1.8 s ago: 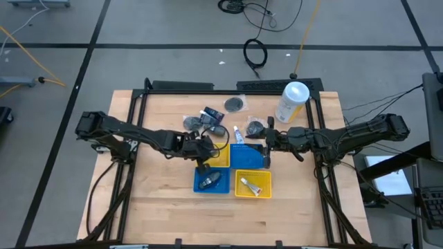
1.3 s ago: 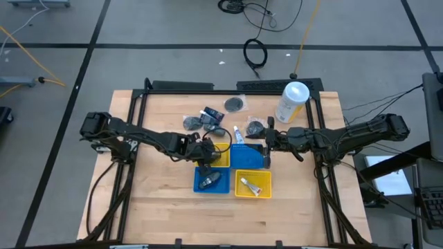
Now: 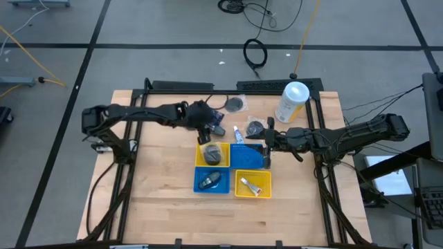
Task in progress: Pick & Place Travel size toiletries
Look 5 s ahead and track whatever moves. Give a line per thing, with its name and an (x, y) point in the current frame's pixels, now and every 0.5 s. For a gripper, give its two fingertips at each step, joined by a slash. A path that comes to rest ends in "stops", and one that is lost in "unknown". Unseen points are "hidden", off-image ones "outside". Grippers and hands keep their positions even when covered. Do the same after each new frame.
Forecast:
small gray bottle: (215, 129) (215, 129) (215, 129) (215, 129) (216, 128) hidden hidden hidden (212, 176) (211, 183) (210, 187)
robot's left gripper: (210, 120)/(212, 130) (215, 125)/(216, 134) (217, 127)/(217, 136) (216, 128)/(216, 136) (217, 126)/(217, 133) (215, 125)/(215, 132) (208, 152)/(207, 160) (209, 168)/(209, 176) (212, 172)/(213, 180) (213, 172)/(214, 186) (215, 156)/(218, 167)

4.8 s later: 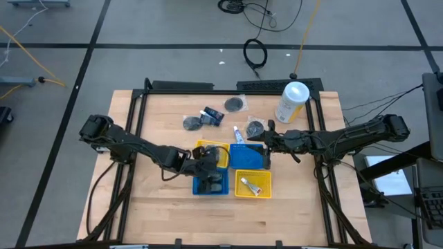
dark navy tube: (210, 120) (210, 120) (210, 120) (210, 120) (210, 120) (210, 120) (211, 120) (211, 120) (213, 117) (223, 124) (229, 132)
robot's left gripper: (215, 165)/(217, 178) (214, 138)/(218, 148) (210, 121)/(214, 130) (209, 114)/(212, 124) (212, 117)/(214, 127) (213, 118)/(214, 128) (212, 120)/(213, 128) (213, 126)/(213, 126) (213, 118)/(213, 118) (224, 124)/(224, 124) (230, 133)/(230, 133)
robot's right gripper: (247, 145)/(248, 140) (247, 146)/(248, 140) (247, 146)/(248, 140) (247, 146)/(248, 140) (247, 146)/(248, 140) (247, 146)/(248, 141) (247, 145)/(248, 140) (247, 145)/(248, 140) (247, 143)/(248, 138) (246, 135)/(247, 130) (246, 138)/(247, 132)

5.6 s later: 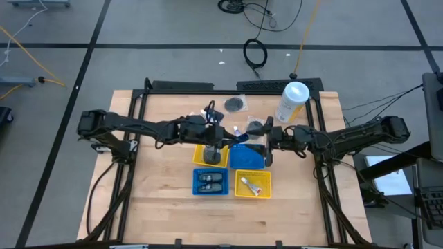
dark navy tube: (239, 140) (241, 141) (243, 142) (244, 142) (244, 143) (244, 144) (247, 147) (248, 157) (248, 163) stops
robot's left gripper: (240, 139)/(240, 140) (246, 144)/(246, 144) (246, 142)/(246, 143) (245, 139)/(245, 146) (243, 139)/(243, 154) (237, 130)/(242, 144) (236, 130)/(240, 144) (236, 130)/(240, 143) (230, 122)/(236, 133) (218, 111)/(224, 120) (199, 104)/(206, 110)

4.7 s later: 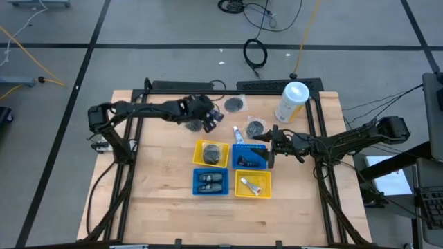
dark navy tube: (214, 114) (214, 114) (214, 114) (214, 114) (214, 114) (215, 114) (215, 112) (217, 112) (226, 121) (235, 130) (241, 136)
robot's left gripper: (207, 108)/(213, 116) (198, 102)/(206, 107) (201, 99)/(207, 105) (204, 102)/(207, 109) (209, 101)/(210, 110) (209, 106)/(209, 114) (209, 109)/(210, 116) (208, 111)/(208, 115) (214, 109)/(215, 114) (226, 124)/(226, 130) (234, 130)/(234, 135)

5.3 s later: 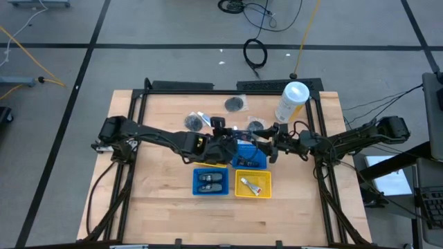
dark navy tube: (241, 135) (241, 135) (242, 138) (243, 138) (244, 136) (245, 134) (245, 135) (247, 146) (250, 156) stops
robot's left gripper: (232, 129)/(232, 134) (235, 130)/(235, 135) (240, 131)/(241, 136) (239, 131)/(239, 136) (240, 126)/(241, 131) (240, 128)/(241, 133) (240, 125)/(242, 136) (232, 129)/(235, 143) (231, 135)/(233, 149) stops
robot's right gripper: (252, 141)/(253, 132) (252, 140)/(253, 132) (253, 137)/(254, 131) (253, 134)/(253, 133) (252, 137)/(253, 132) (252, 135)/(253, 133) (252, 135)/(253, 135) (252, 145)/(252, 145) (254, 155)/(254, 155) stops

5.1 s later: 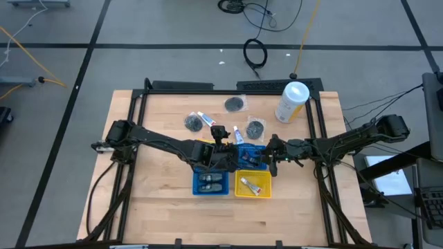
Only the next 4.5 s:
white toothpaste tube: (206, 119) hidden hidden (206, 119) (207, 118) (207, 117) (208, 116) (209, 113) (218, 115) (222, 131)
robot's left gripper: (230, 132)/(233, 146) (216, 121)/(218, 132) (208, 112)/(210, 122) (203, 109)/(205, 119) (202, 111)/(203, 120) (200, 113)/(201, 123) (201, 117)/(201, 118) (201, 115)/(202, 116) (209, 116)/(209, 118) (214, 131)/(215, 133)

